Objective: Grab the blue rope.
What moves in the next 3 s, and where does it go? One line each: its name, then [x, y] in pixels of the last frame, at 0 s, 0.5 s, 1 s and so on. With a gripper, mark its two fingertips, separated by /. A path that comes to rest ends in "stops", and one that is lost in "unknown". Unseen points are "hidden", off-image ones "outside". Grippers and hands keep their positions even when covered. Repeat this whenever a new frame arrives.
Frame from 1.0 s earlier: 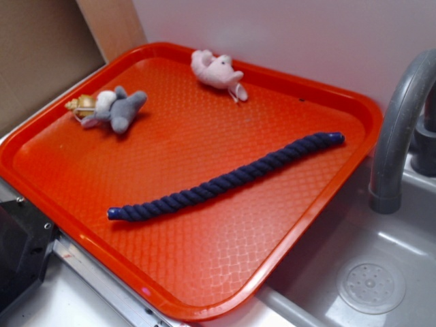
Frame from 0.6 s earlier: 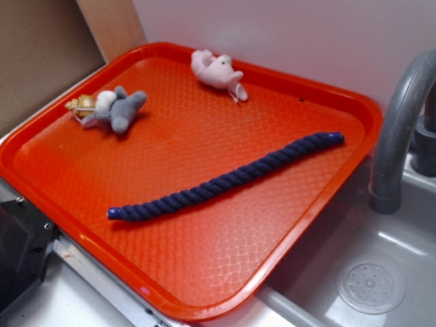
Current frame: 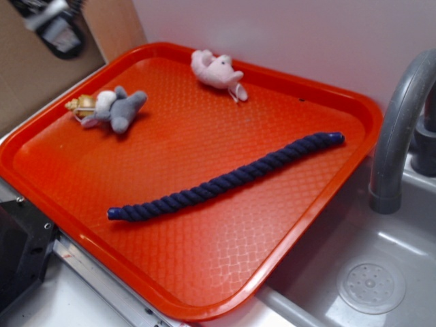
robot's right gripper: [72, 7]/[88, 34] [169, 72]/[181, 104] [197, 121]/[211, 157] [218, 163]/[226, 201] [226, 165]/[233, 199] [230, 174]/[233, 191] [203, 136]/[209, 150]

